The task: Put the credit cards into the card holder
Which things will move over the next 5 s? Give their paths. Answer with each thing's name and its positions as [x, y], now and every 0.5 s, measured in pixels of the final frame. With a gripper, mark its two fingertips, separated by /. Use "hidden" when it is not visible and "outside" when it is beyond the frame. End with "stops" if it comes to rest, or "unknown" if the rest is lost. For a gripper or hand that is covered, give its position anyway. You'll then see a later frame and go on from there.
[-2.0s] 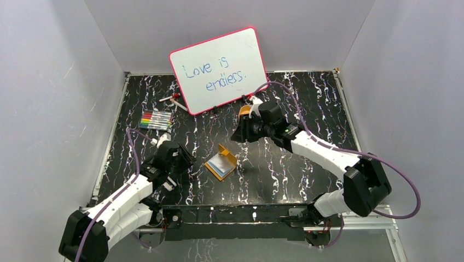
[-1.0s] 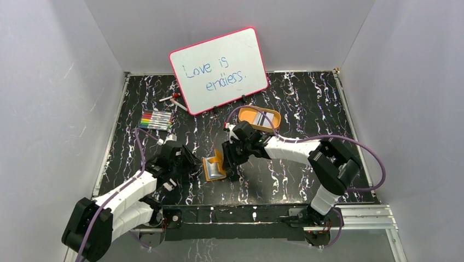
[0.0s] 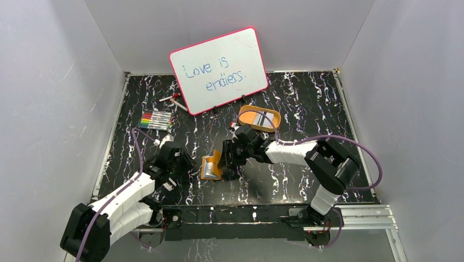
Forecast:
orange card holder: [212, 166] [208, 165] [208, 164] [212, 162] [234, 139] [237, 118] [237, 115] [236, 114] [238, 112] [241, 114] [242, 114]
robot's left gripper: [192, 166]/[196, 163] [199, 169]/[202, 167] [200, 168]/[202, 167] [194, 164]/[197, 162] [200, 143]/[207, 136] [216, 137]/[229, 140] [225, 123]/[243, 137] [230, 123]/[237, 128] [231, 122]/[233, 124] [232, 125]/[235, 126] [226, 123]/[234, 129]
robot's right gripper: [218, 166]/[226, 166] [209, 166]/[217, 167] [212, 165]/[213, 165] [216, 163]/[216, 163] [237, 141]/[237, 141] [240, 117]/[240, 117] [238, 122]/[238, 122] [237, 119]/[237, 119] [238, 116]/[238, 116] [241, 118]/[241, 118] [244, 117]/[244, 117]

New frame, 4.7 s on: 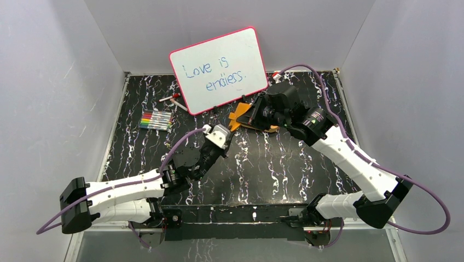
orange card holder: [243, 116] [241, 112] [240, 108] [240, 109] [240, 107] [240, 107] [241, 107] [243, 110] [248, 113] [248, 109] [247, 102]
robot's left gripper: [232, 127]/[234, 128] [224, 123]/[233, 129] [219, 121]/[235, 140] [229, 119]/[241, 134] [238, 116]/[239, 117] [237, 116]/[238, 117] [237, 117]/[238, 118] [238, 118]/[239, 120] [243, 122]/[245, 124] [244, 116]/[245, 118] [244, 112]/[246, 114]
robot's right gripper: [240, 120]/[240, 120] [247, 117]/[247, 117] [242, 111]/[242, 111] [241, 112]/[241, 112] [241, 112]/[241, 112] [241, 111]/[241, 111] [242, 113]/[242, 113] [243, 115]/[243, 115] [250, 120]/[250, 120] [248, 112]/[248, 112] [249, 108]/[249, 108]

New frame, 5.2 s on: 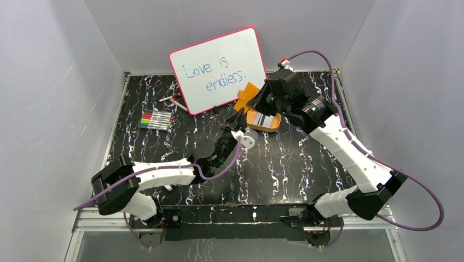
orange card holder: [248, 98] [252, 92] [223, 83] [214, 88] [205, 100] [227, 119] [230, 123] [233, 124] [231, 123] [229, 125] [227, 128]
robot's left gripper: [244, 109]/[245, 110] [246, 103]/[248, 104] [221, 95]/[223, 96] [212, 96]/[214, 97] [196, 108]/[198, 109] [213, 125]/[212, 126] [215, 128]/[215, 129] [220, 130]/[219, 131] [218, 125]/[214, 139] [218, 127]/[224, 144] [225, 134]/[226, 138]
robot's right gripper: [249, 105]/[249, 105] [252, 101]/[252, 101] [226, 102]/[236, 102] [235, 107]/[243, 99] [241, 129]/[252, 117] [243, 136]/[240, 114] [245, 134]/[241, 114] [235, 128]/[231, 112] [231, 123]/[231, 121] [228, 123]/[228, 122] [225, 127]/[225, 127]

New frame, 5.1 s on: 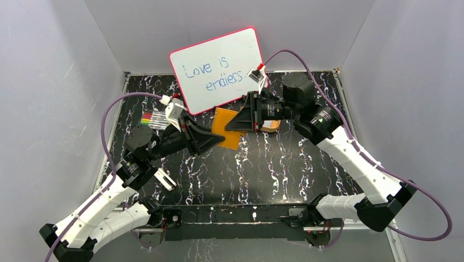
orange card holder: [227, 129] [222, 131] [213, 135] [215, 138] [214, 137] [214, 136] [216, 135] [215, 131] [211, 124] [210, 119] [210, 118]
robot's left gripper: [224, 134]/[226, 137] [219, 142]/[220, 143] [209, 140]/[210, 141] [211, 144]/[211, 145] [209, 142]/[209, 144] [209, 143]/[209, 144] [210, 141]/[210, 143] [210, 136]/[210, 138] [205, 128]/[206, 129] [207, 125]/[207, 126] [207, 123]/[208, 125]
robot's right gripper: [225, 127]/[225, 127] [230, 128]/[237, 122] [235, 129]/[242, 123] [227, 127]/[232, 124] [231, 135]/[234, 129] [231, 132]/[233, 127] [228, 138]/[230, 134] [238, 136]/[240, 133] [238, 131]/[240, 121] [228, 119]/[232, 116] [226, 117]/[229, 116]

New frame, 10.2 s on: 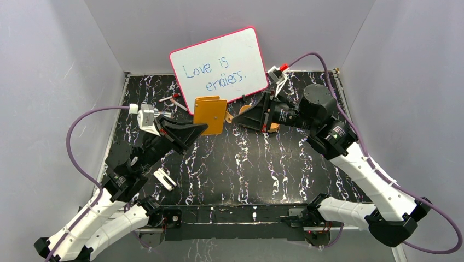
robot's right gripper: [232, 119]/[232, 119] [231, 119]/[231, 119] [227, 118]/[227, 118] [225, 115]/[225, 115] [222, 113]/[222, 113] [222, 113]/[222, 113] stops

